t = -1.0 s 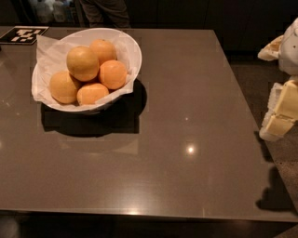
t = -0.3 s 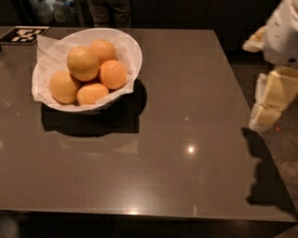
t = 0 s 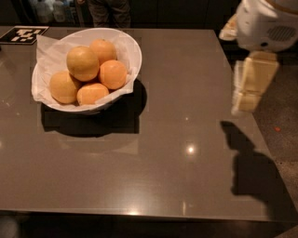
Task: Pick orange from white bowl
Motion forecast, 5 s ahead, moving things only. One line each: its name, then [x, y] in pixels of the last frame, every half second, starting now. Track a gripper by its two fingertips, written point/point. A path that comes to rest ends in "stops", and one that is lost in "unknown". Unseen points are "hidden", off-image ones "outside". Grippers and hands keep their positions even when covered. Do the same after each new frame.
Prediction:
robot gripper: [238, 112]/[222, 37] [232, 106]/[213, 29] [213, 92]/[188, 15] [192, 75]/[166, 8] [171, 57]/[145, 0] [157, 53]/[129, 0] [142, 48]/[114, 0] [129, 54]/[98, 5] [116, 61]/[81, 20] [107, 65]/[81, 32] [102, 69]/[80, 40]

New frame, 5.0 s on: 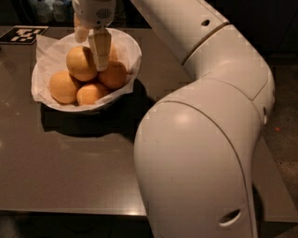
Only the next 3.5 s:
yellowish orange: [83, 64] [83, 64] [83, 64] [82, 64] [82, 63] [86, 62] [89, 61] [91, 60]
robot gripper: [102, 69]/[80, 40] [98, 76]/[77, 47] [95, 82]/[76, 53] [93, 78]/[77, 54] [93, 78]/[77, 53] [94, 81]/[80, 51] [95, 84]/[83, 48] [95, 86]/[86, 46]

